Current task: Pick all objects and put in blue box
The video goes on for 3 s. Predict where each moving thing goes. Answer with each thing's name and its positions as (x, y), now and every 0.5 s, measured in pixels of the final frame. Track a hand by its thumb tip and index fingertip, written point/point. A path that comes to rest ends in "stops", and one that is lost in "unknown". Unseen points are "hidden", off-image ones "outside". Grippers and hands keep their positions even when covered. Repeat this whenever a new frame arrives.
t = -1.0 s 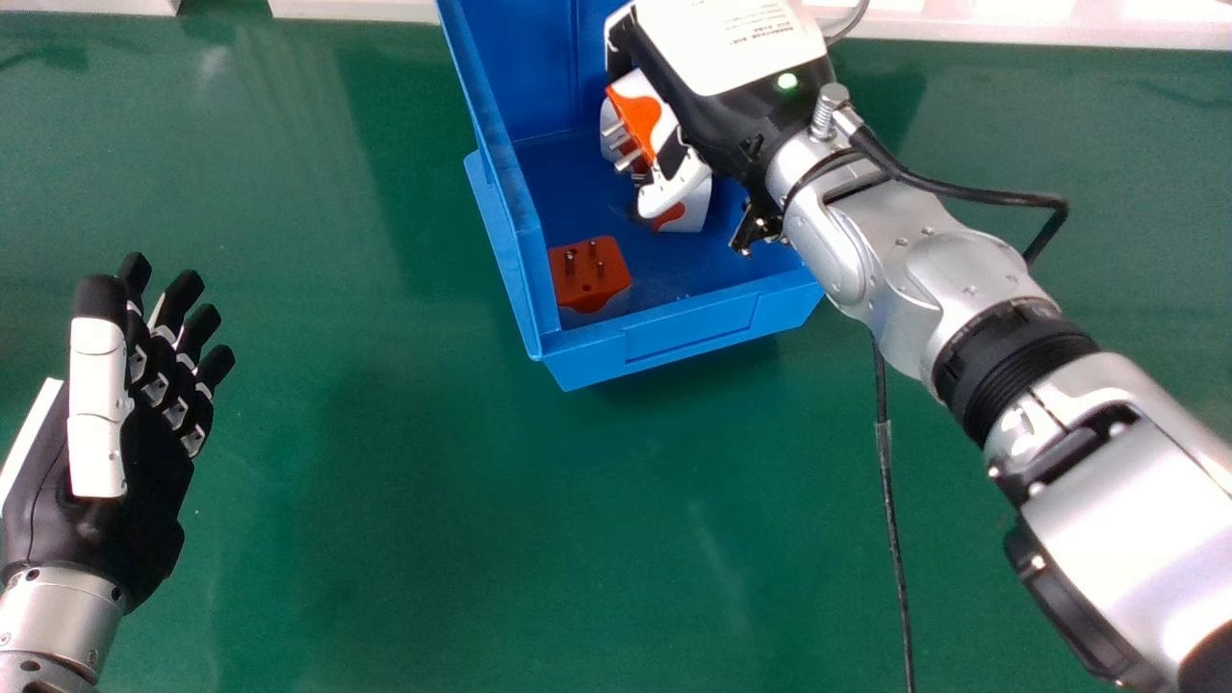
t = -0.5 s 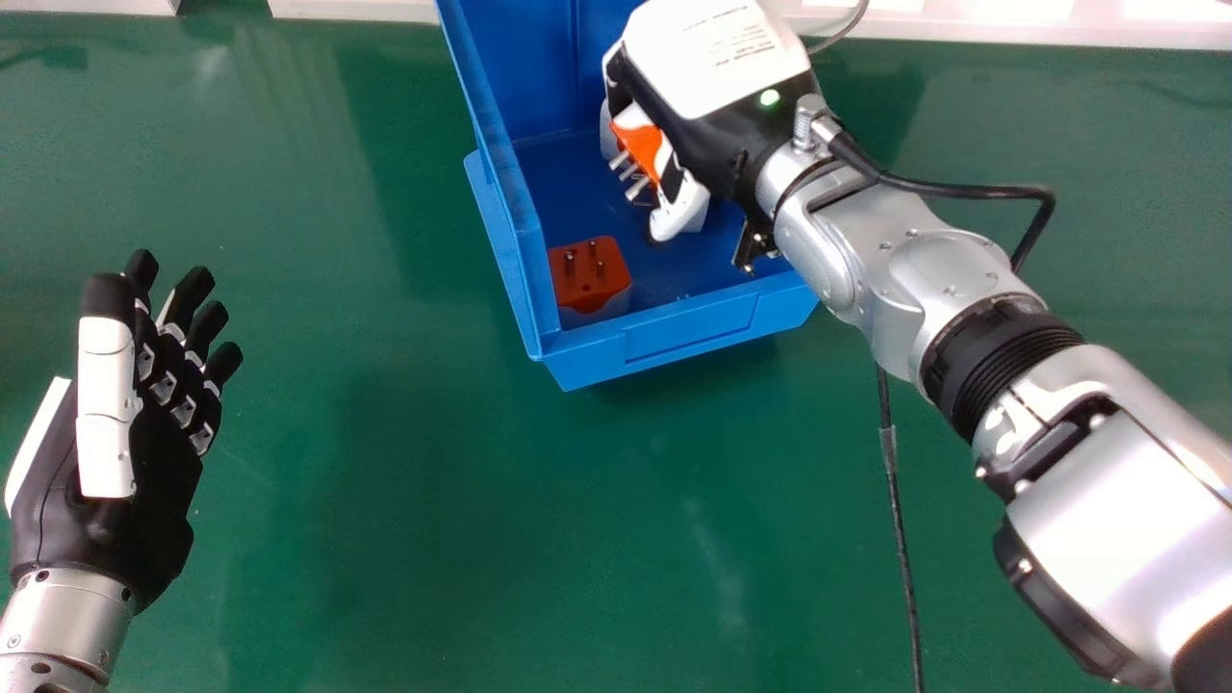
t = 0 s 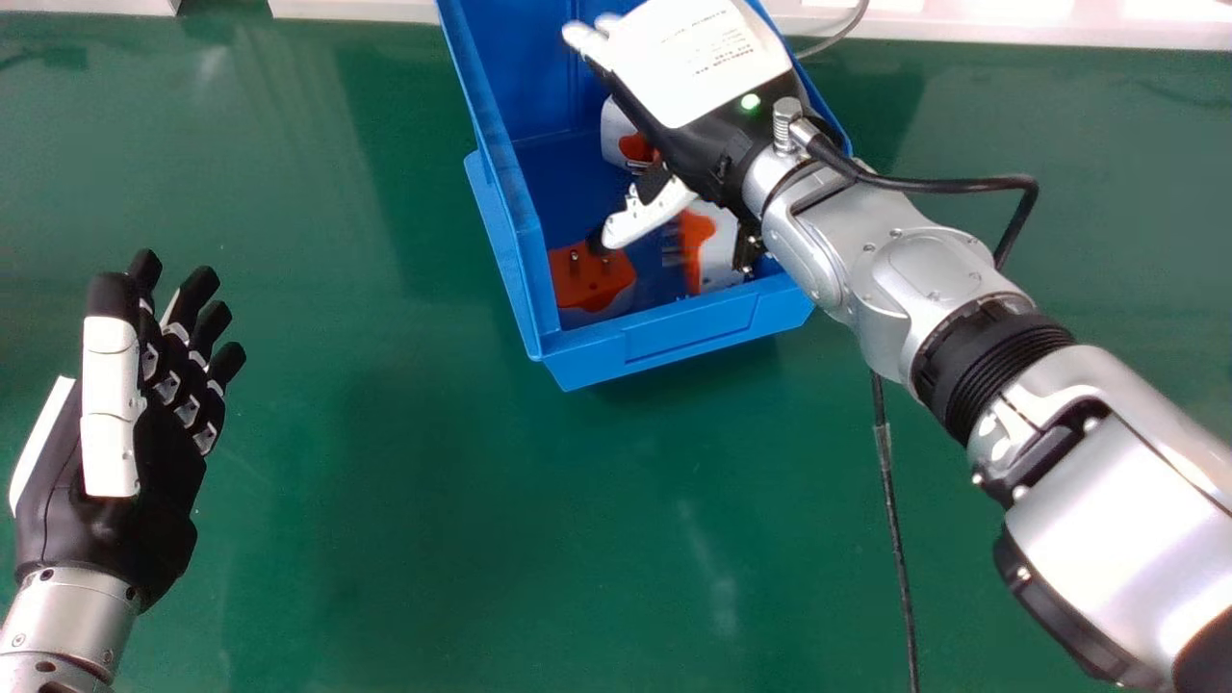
right robot hand: (597, 243)/(572, 35) (621, 250)/(624, 37) (676, 265)/(705, 60) (850, 312)/(901, 165) (1024, 358)/(1097, 270) (1051, 326)/(1082, 238) (1039, 328)/(1070, 241)

